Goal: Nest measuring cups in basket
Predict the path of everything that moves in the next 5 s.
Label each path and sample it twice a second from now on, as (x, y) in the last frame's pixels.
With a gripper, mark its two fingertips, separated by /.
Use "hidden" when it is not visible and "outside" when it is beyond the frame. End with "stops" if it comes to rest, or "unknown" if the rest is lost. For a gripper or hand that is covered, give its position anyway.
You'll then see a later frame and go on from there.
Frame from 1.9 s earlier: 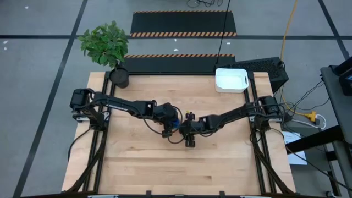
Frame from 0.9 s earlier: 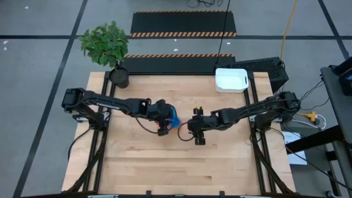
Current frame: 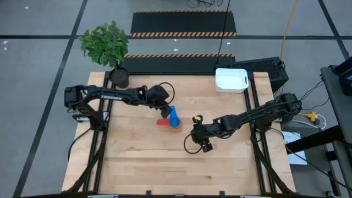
robot's left gripper: (168, 103)/(171, 108) (167, 106)/(172, 111) (170, 108)/(173, 111) (173, 109)/(176, 112) (173, 108)/(175, 111) (171, 105)/(174, 110) (169, 102)/(172, 107) (168, 101)/(171, 106) (166, 103)/(172, 109) (172, 107)/(176, 111) (177, 107)/(177, 107)
robot's right gripper: (193, 139)/(191, 132) (193, 139)/(191, 132) (193, 139)/(190, 132) (193, 139)/(191, 132) (185, 136)/(184, 128) (175, 128)/(175, 123) (175, 125)/(176, 121) stops

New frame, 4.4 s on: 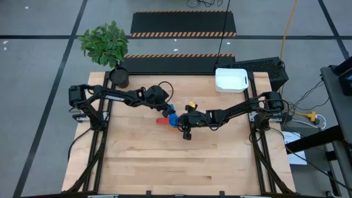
blue measuring cup: (173, 117) (174, 116) (176, 113) (178, 110) (180, 108) (183, 110) (184, 111) (184, 113) (184, 113) (186, 108) (187, 115)
red measuring cup: (168, 121) (168, 120) (169, 117) (170, 114) stops
grey measuring cup: (170, 122) (170, 121) (170, 119) (171, 115) stops
orange measuring cup: (172, 124) (172, 123) (172, 120) (173, 117) stops
robot's left gripper: (171, 107)/(175, 112) (176, 107)/(177, 108) (179, 105)/(179, 105) (178, 98)/(178, 98) (179, 105)/(179, 106) (181, 108)/(181, 109) (181, 109)/(181, 109) (181, 112)/(181, 112) (181, 111)/(181, 112) (179, 103)/(181, 113) (170, 106)/(172, 114)
robot's right gripper: (176, 125)/(177, 122) (176, 125)/(177, 121) (184, 121)/(184, 116) (190, 119)/(190, 112) (191, 118)/(191, 111) (192, 122)/(191, 114) (192, 121)/(191, 113) (192, 118)/(192, 114) (192, 116)/(192, 116) (193, 114)/(193, 113) (197, 118)/(197, 118)

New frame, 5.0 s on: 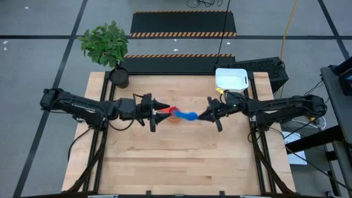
blue measuring cup: (187, 115) (177, 125) (174, 119) (171, 114) (169, 110) (169, 110) stops
robot's left gripper: (170, 106)/(172, 114) (164, 99)/(166, 108) (159, 106)/(160, 114) (159, 104)/(160, 113) (159, 104)/(160, 113) (159, 106)/(160, 115) (159, 106)/(160, 115) (162, 110)/(163, 119) (163, 112)/(165, 121) (164, 105)/(167, 118) (165, 106)/(167, 118)
robot's right gripper: (197, 118)/(197, 118) (188, 124)/(188, 124) (177, 115)/(177, 115) (179, 111)/(179, 111) (178, 112)/(178, 112) (178, 111)/(178, 111) (179, 110)/(179, 109) (180, 107)/(180, 103) (193, 116)/(192, 109) (202, 113)/(201, 104) (203, 113)/(202, 105)

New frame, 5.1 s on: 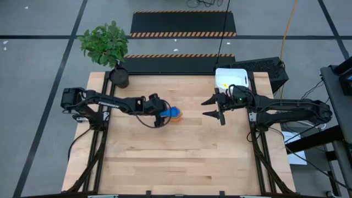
robot's left gripper: (165, 105)/(167, 117) (164, 104)/(166, 116) (160, 101)/(163, 113) (157, 101)/(160, 113) (162, 101)/(163, 112) (164, 102)/(164, 110) (163, 105)/(163, 113) (162, 103)/(163, 111) (163, 107)/(164, 115) (159, 101)/(162, 110) (159, 98)/(162, 107)

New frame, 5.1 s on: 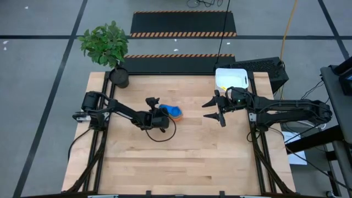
blue measuring cup: (171, 110) (173, 108) (176, 107) (184, 87) (193, 72) (201, 69) (209, 66) (212, 69) (211, 76) (211, 83) (212, 84)
red measuring cup: (171, 112) (173, 110) (176, 108) (184, 89) (193, 74) (200, 71) (208, 68) (211, 71) (211, 78) (210, 85) hidden
grey measuring cup: (172, 113) (174, 112) (176, 110) (184, 92) (193, 77) (201, 74) (208, 71) (211, 74) (210, 80) (210, 87) hidden
orange measuring cup: (173, 114) (174, 115) (176, 114) (185, 95) (194, 81) (201, 78) (208, 74) (211, 77) (210, 83) (210, 90) (211, 91)
robot's left gripper: (159, 99)/(163, 107) (162, 102)/(163, 105) (163, 102)/(164, 104) (172, 84)/(174, 86) (180, 61)/(181, 64) (194, 56)/(195, 58) (200, 54)/(202, 56) (197, 62)/(198, 64) (195, 69)/(195, 71) (198, 72)/(198, 75) (199, 73)/(199, 75)
robot's right gripper: (203, 115)/(202, 107) (203, 115)/(202, 107) (203, 115)/(202, 106) (214, 105)/(215, 97) (219, 97)/(222, 89) (221, 91)/(226, 84) (228, 81)/(235, 75) (220, 87)/(226, 79) (216, 89)/(221, 81) (211, 93)/(215, 85) (207, 90)/(212, 82)

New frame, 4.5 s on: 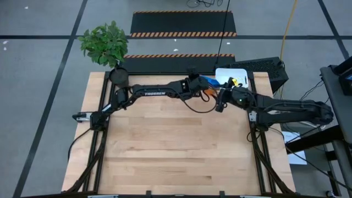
blue measuring cup: (211, 83) (212, 84) (213, 86) (214, 87) (216, 86) stops
red measuring cup: (210, 85) hidden hidden hidden hidden hidden hidden hidden hidden hidden (218, 88)
orange measuring cup: (210, 90) (211, 91) (212, 93) (212, 93) hidden hidden hidden hidden hidden hidden (217, 93)
robot's left gripper: (198, 72)/(198, 75) (199, 73)/(199, 75) (201, 76)/(201, 78) (204, 79)/(204, 81) (205, 80)/(205, 82) (206, 80)/(205, 83) (206, 81)/(206, 83) (207, 82)/(207, 82) (206, 82)/(206, 82) (206, 79)/(206, 82) (199, 76)/(200, 84)
robot's right gripper: (211, 93)/(215, 85) (207, 90)/(212, 82) (205, 89)/(210, 82) (206, 90)/(209, 83) (210, 86)/(212, 82) stops

